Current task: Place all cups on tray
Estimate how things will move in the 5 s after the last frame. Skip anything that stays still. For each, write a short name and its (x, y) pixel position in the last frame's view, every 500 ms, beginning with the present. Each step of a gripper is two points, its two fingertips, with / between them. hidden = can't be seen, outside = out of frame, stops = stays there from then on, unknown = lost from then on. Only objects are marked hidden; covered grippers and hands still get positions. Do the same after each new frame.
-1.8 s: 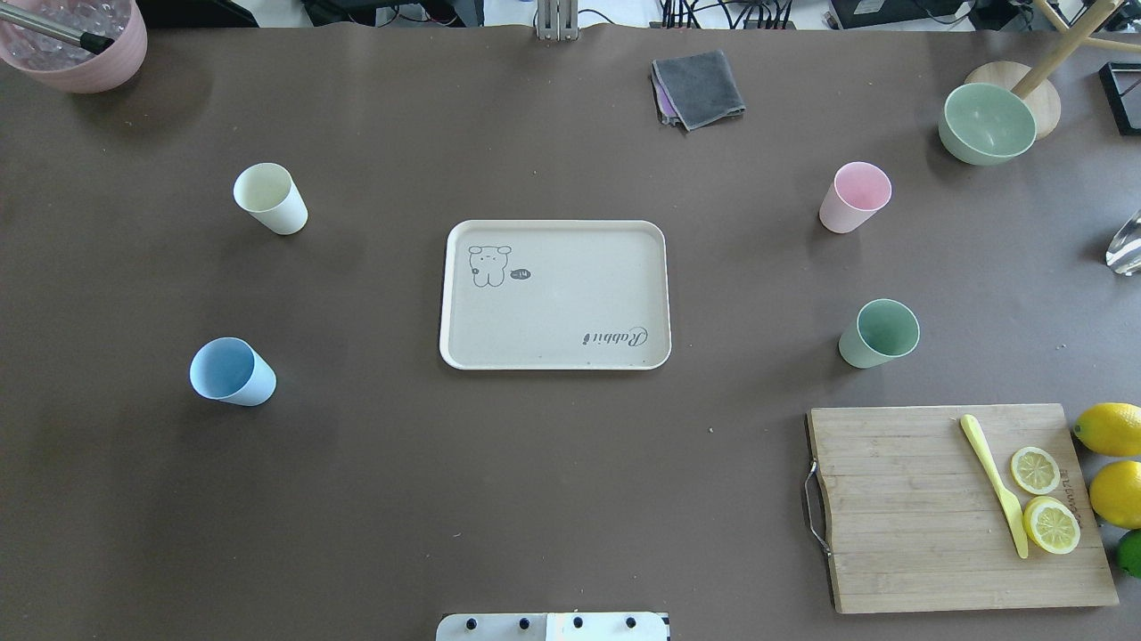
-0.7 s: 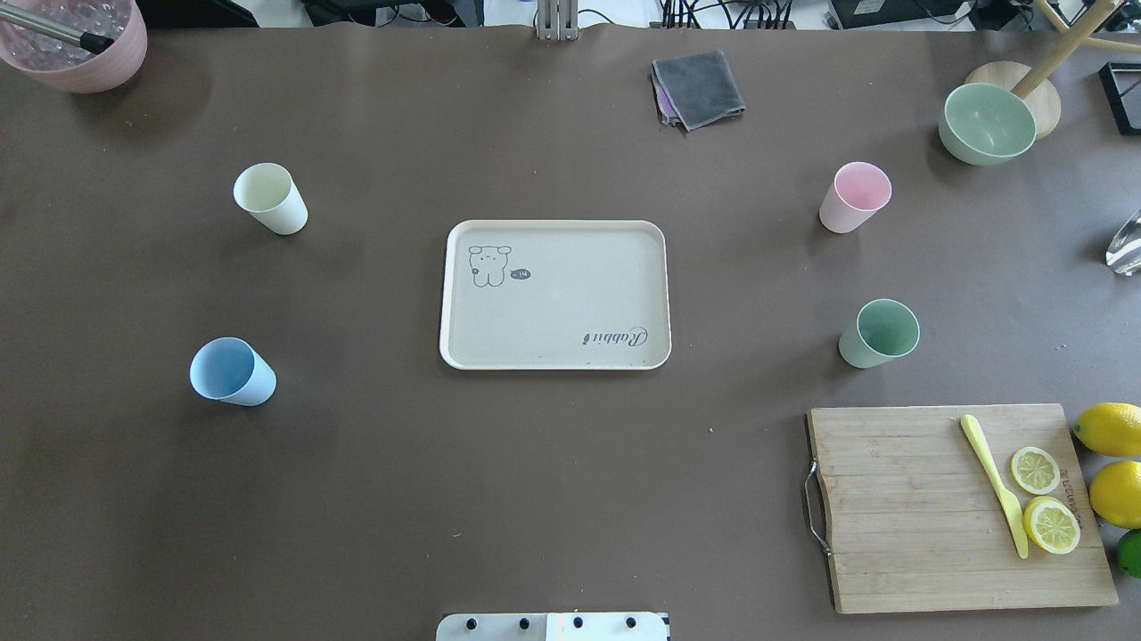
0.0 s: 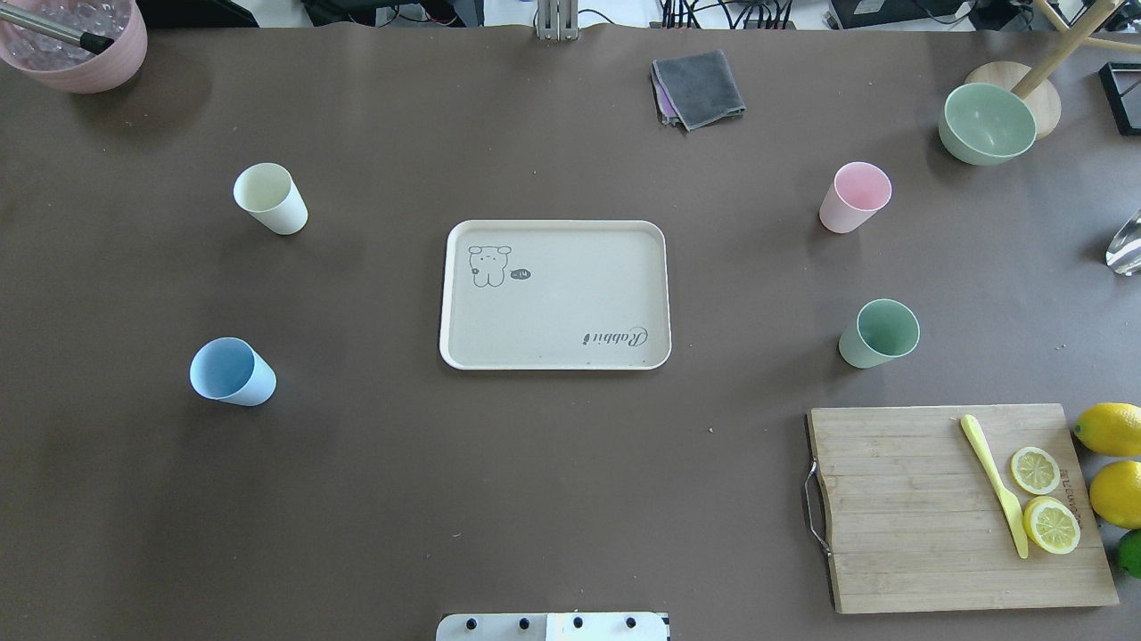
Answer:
green cup: (879, 333) (879, 333) (879, 333) (879, 333) (878, 333) (872, 329) (847, 296) (828, 278) (771, 278) (703, 287) (661, 314)
blue cup: (232, 372) (232, 372) (232, 372) (232, 372) (232, 372) (232, 372) (232, 372) (232, 372) (318, 336) (426, 294) (471, 299)
robot's left gripper: outside outside outside outside/(37, 227) (0, 240)/(66, 231) (46, 273)/(113, 264) (122, 333)/(190, 333) (170, 371)/(221, 375) (265, 350)/(267, 350) (395, 296)/(397, 296) (443, 301)/(445, 301)
robot's right gripper: outside outside (992, 278)/(1042, 262) (898, 305)/(952, 290) (886, 326)/(928, 314) (895, 327)/(897, 326) (876, 291)/(877, 291) (847, 269)/(848, 269) (812, 254)/(814, 254) (732, 283)/(734, 283) (687, 313)/(689, 313)

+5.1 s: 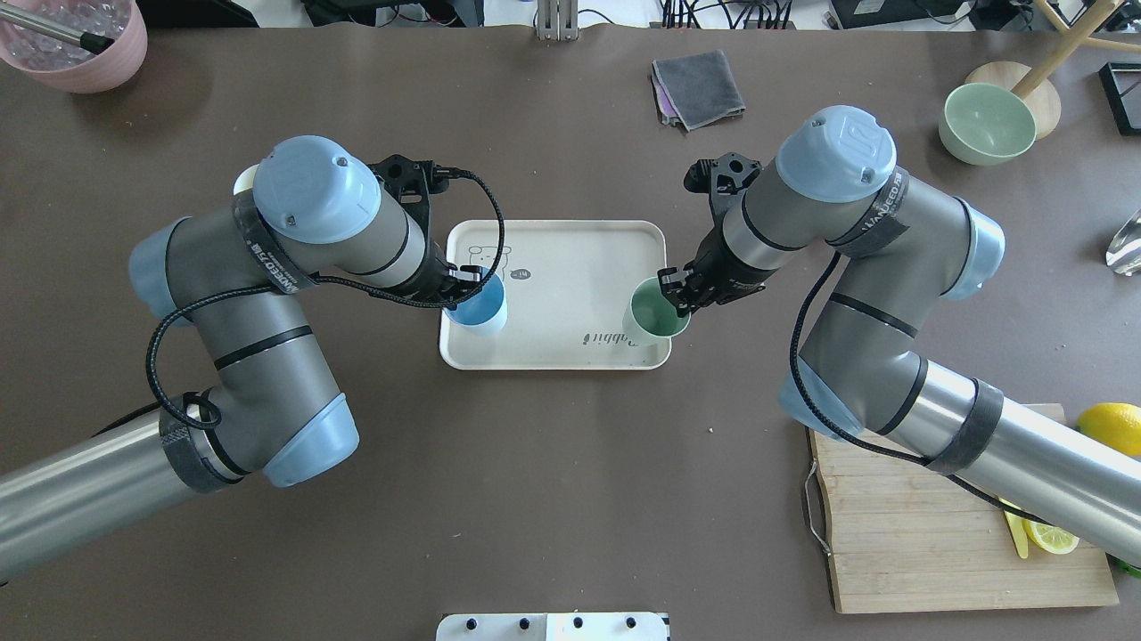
pink cup: hidden hidden hidden (856, 198) (853, 197) (826, 189) (799, 182) (769, 175) (672, 196) (643, 232) (633, 246)
cream cup: (269, 198) (269, 198) (269, 198) (269, 198) (269, 198) (269, 198) (269, 198) (270, 198) (291, 199) (374, 186) (439, 213)
robot's left gripper: (449, 302)/(450, 302) (454, 295)/(466, 294) (384, 255)/(447, 252) (263, 189)/(331, 194) (209, 159)/(280, 167) (178, 140)/(248, 150) (158, 149)/(222, 161) (209, 190)/(263, 199) (260, 206)/(277, 209) (347, 181)/(349, 181) (442, 225)/(444, 225)
robot's right gripper: (681, 309)/(683, 309) (662, 298)/(678, 298) (696, 221)/(758, 224) (832, 162)/(895, 163) (861, 178)/(922, 178) (859, 202)/(905, 201) (844, 189)/(847, 189) (744, 182)/(746, 182) (690, 201)/(692, 201) (664, 236)/(666, 237) (645, 250)/(659, 252)

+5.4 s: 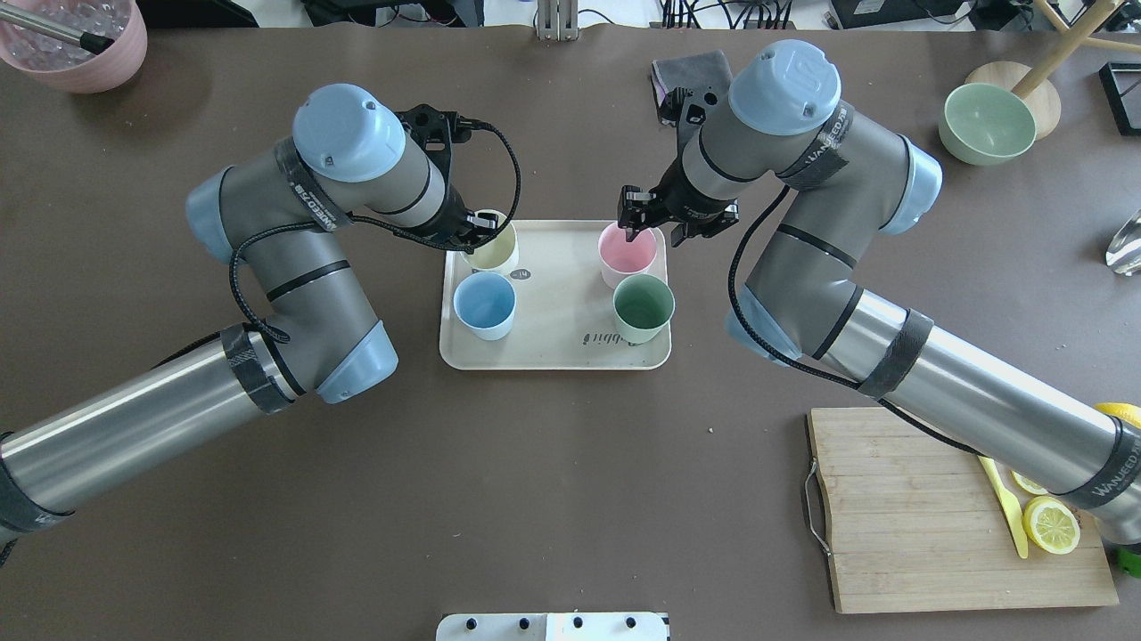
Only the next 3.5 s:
robot's left gripper: (475, 254)/(477, 255) (423, 201)/(468, 202) (264, 153)/(325, 163) (45, 138)/(106, 157) outside outside outside outside
robot's right gripper: (628, 226)/(678, 231) (637, 198)/(700, 207) (735, 149)/(798, 159) (949, 152)/(1012, 150) (1120, 203)/outside outside outside outside

